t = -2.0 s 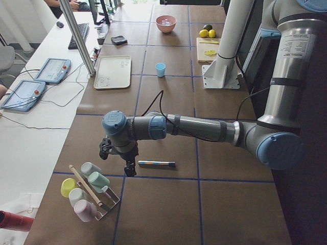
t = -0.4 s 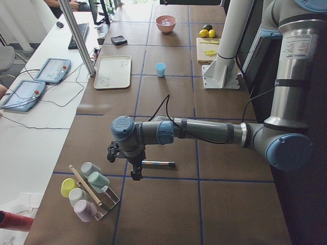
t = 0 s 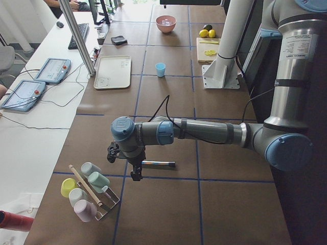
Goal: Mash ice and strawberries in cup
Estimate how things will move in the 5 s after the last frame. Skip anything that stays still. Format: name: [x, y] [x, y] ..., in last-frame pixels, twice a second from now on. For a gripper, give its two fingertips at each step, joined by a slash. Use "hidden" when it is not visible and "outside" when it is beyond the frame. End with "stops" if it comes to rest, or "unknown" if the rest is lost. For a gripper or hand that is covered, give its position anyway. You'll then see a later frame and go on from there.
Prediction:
clear ice cube: [167, 23] [167, 23] [167, 23] [167, 23] [167, 23] [167, 22] [164, 24] [162, 37] [160, 52] [159, 62] hidden
robot's right gripper: [166, 10]/[167, 7] [166, 18]/[169, 15] [168, 24]/[171, 21] [168, 27]/[171, 23] [169, 27]/[171, 24] [168, 25]/[168, 24] [164, 25]/[164, 25] [161, 44]/[162, 44] [158, 60]/[160, 60] [159, 65]/[162, 64] [157, 60]/[163, 58]

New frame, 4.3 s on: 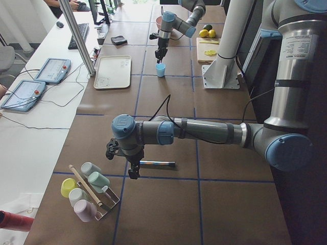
robot's right gripper: [159, 64]/[160, 63] [159, 65]/[164, 62] [155, 44]/[162, 41] [159, 26]/[162, 23] [162, 17]/[163, 13] [162, 17]/[162, 13] [164, 20]/[163, 16] [165, 24]/[164, 19] [165, 25]/[164, 20] [165, 26]/[164, 21] [165, 26]/[164, 23]

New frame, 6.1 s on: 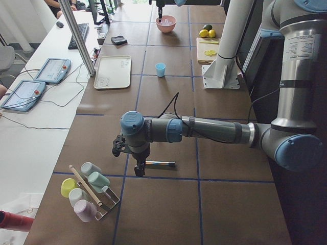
clear ice cube: [160, 21] [159, 36] [159, 51] [159, 63] hidden hidden hidden hidden hidden hidden hidden
robot's right gripper: [160, 24]/[160, 23] [159, 34]/[160, 34] [159, 55]/[160, 54] [159, 65]/[161, 64] [159, 66]/[163, 64] [153, 51]/[159, 48] [154, 28]/[158, 25] [164, 20]/[165, 17] [166, 22]/[166, 17] [167, 23]/[167, 19] [167, 24]/[167, 20]

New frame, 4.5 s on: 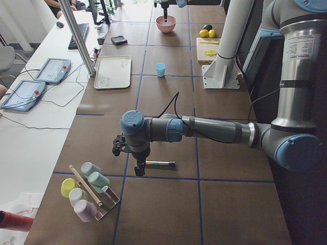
clear ice cube: [166, 23] [166, 23] [166, 23] [166, 23] [166, 23] [166, 22] [161, 20] [159, 32] [158, 47] [156, 60] hidden
robot's right gripper: [167, 23]/[167, 19] [167, 24]/[167, 20] [167, 24]/[167, 22] [167, 24]/[167, 21] [167, 24]/[167, 22] [167, 23]/[167, 22] [162, 21]/[162, 20] [160, 34]/[161, 33] [158, 53]/[160, 53] [157, 62]/[158, 61] [159, 64]/[161, 63]

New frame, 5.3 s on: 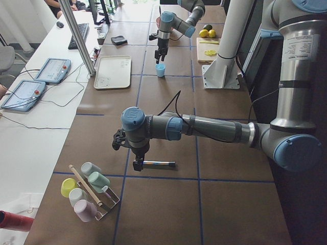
red strawberry: hidden hidden hidden hidden [158, 132] [158, 132] [158, 132] [157, 131] [156, 129] [156, 112] [157, 85]
robot's left gripper: [141, 168]/[146, 151] [141, 167]/[146, 150] [144, 151]/[148, 135] [149, 140]/[152, 127] [155, 138]/[157, 125] [158, 138]/[160, 127] [158, 138]/[160, 127] [157, 136]/[159, 130] [157, 134]/[158, 130] [152, 113]/[153, 110] [155, 76]/[155, 72]
robot's right gripper: [158, 64]/[162, 62] [157, 61]/[163, 58] [152, 34]/[159, 33] [154, 16]/[158, 15] [158, 14]/[161, 11] stops

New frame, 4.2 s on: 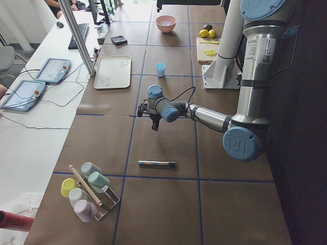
red strawberry: [155, 128] [157, 102] [158, 75] [158, 61] hidden hidden hidden hidden hidden hidden hidden
robot's left gripper: [156, 130]/[157, 126] [151, 98]/[151, 94] [156, 68]/[156, 64] [160, 64]/[160, 61] [162, 65]/[161, 60] [160, 68]/[160, 59] [150, 92]/[152, 82] [143, 130]/[145, 118] [146, 158]/[147, 145] [150, 168]/[150, 155] [151, 171]/[152, 156]

